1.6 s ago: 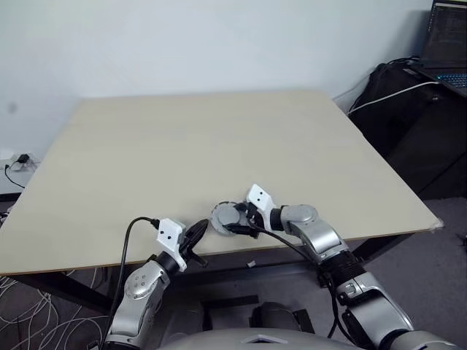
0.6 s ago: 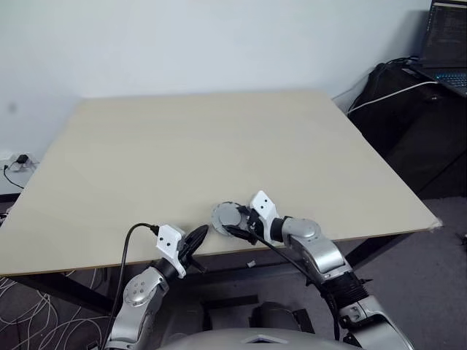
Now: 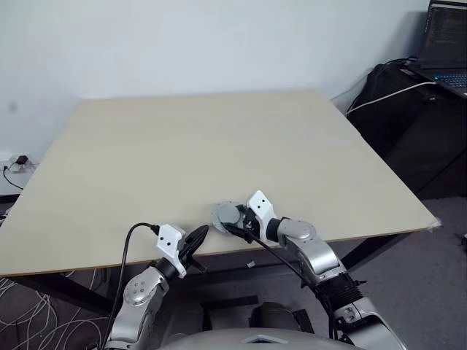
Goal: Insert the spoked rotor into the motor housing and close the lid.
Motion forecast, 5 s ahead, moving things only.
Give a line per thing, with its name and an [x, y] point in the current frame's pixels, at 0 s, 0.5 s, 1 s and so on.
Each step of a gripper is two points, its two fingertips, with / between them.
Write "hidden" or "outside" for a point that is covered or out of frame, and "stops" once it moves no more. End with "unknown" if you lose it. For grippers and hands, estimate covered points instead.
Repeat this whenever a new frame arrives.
left gripper: [207, 225]/[209, 226] [205, 226]/[207, 227] [202, 227]/[204, 229] [201, 227]/[203, 228] [203, 225]/[205, 226] [202, 225]/[204, 226] [200, 229]/[202, 229] [202, 224]/[204, 225] [201, 217]/[203, 218] [199, 203]/[201, 204] [214, 200]/[215, 202]

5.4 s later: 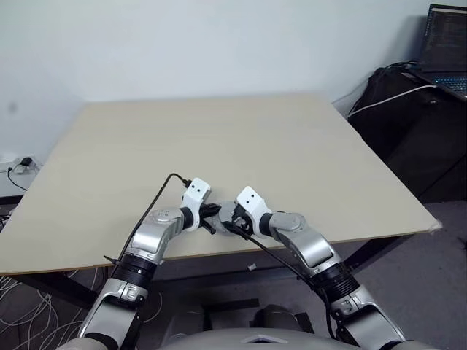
gray round lid: [228, 217] [228, 217] [231, 217] [233, 217] stops
gray motor housing: [228, 219] [228, 219] [231, 220] [233, 221] stops
right gripper: [220, 222]/[237, 206] [221, 222]/[237, 206] [223, 222]/[240, 206] [225, 223]/[243, 206] [228, 225]/[247, 207] [239, 224]/[258, 214] [248, 221]/[262, 224] [249, 214]/[257, 222] [239, 205]/[255, 216] [239, 208]/[254, 219] [240, 216]/[255, 226]

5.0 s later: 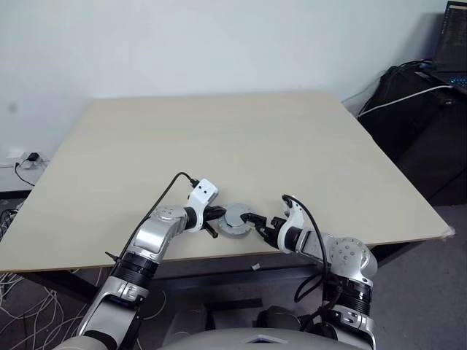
gray round lid: [236, 218] [236, 218] [236, 217] [234, 217] [231, 216] [228, 215] [225, 214] stops
gray motor housing: [236, 222] [236, 222] [236, 221] [234, 221] [231, 220] [228, 218] [225, 217] stops
left gripper: [225, 209]/[227, 211] [225, 209]/[227, 211] [225, 209]/[226, 211] [224, 209]/[225, 211] [220, 207]/[222, 209] [216, 206]/[218, 208] [214, 205]/[215, 207] stops
right gripper: [240, 216]/[255, 226] [235, 217]/[250, 230] [236, 213]/[249, 229] [233, 214]/[246, 231] [231, 214]/[242, 229] [231, 214]/[238, 226] [231, 216]/[236, 225] [229, 215]/[236, 223] [227, 211]/[234, 221] [224, 211]/[234, 223] [221, 211]/[234, 226]

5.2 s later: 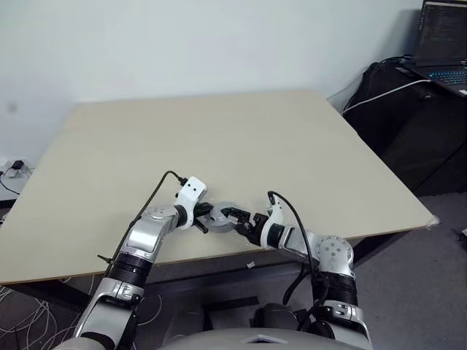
gray round lid: [223, 215] [223, 215] [220, 216] [217, 216] [215, 217] [212, 215] [208, 211] [210, 200] [208, 186] [201, 181] [195, 187]
gray motor housing: [223, 218] [223, 219] [220, 219] [217, 220] [215, 221] [212, 219] [208, 215] [210, 204] [208, 191] [201, 186] [195, 192]
left gripper: [212, 205]/[214, 207] [214, 205]/[216, 207] [213, 204]/[214, 206] [210, 203]/[211, 205] [208, 202]/[209, 204] [211, 191]/[213, 193] [203, 176]/[205, 177] [176, 185]/[178, 184] [174, 204]/[175, 212] [177, 201]/[182, 215] [179, 197]/[187, 211]
right gripper: [220, 211]/[233, 227] [222, 209]/[236, 227] [223, 211]/[234, 226] [222, 214]/[231, 226] [222, 217]/[228, 226] [219, 214]/[226, 223] [217, 211]/[224, 220] [221, 202]/[227, 212] [218, 188]/[224, 200] [212, 183]/[218, 194] [206, 188]/[213, 199]

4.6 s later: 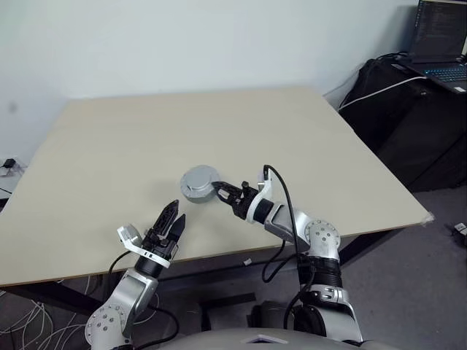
gray round lid: [200, 181] [193, 188] [190, 197] [188, 206] [186, 206] [170, 198] [138, 188] [129, 193] [121, 197] [118, 203] [116, 209]
gray motor housing: [200, 186] [193, 193] [190, 202] [188, 210] [186, 211] [170, 203] [139, 193] [130, 197] [121, 202] [118, 207] [116, 212]
left gripper: [178, 199]/[185, 213] [179, 197]/[188, 211] [180, 198]/[186, 214] [182, 200]/[184, 218] [180, 201]/[182, 219] [165, 192]/[167, 210] [134, 183]/[136, 200] [123, 188]/[127, 204] [115, 191]/[120, 205] [113, 196]/[117, 212] [111, 201]/[115, 219]
right gripper: [211, 183]/[217, 194] [204, 190]/[212, 201] [202, 198]/[209, 209] [199, 206]/[207, 217] [195, 202]/[204, 219] [196, 203]/[208, 221] [209, 213]/[217, 224] [209, 222]/[227, 210] stops

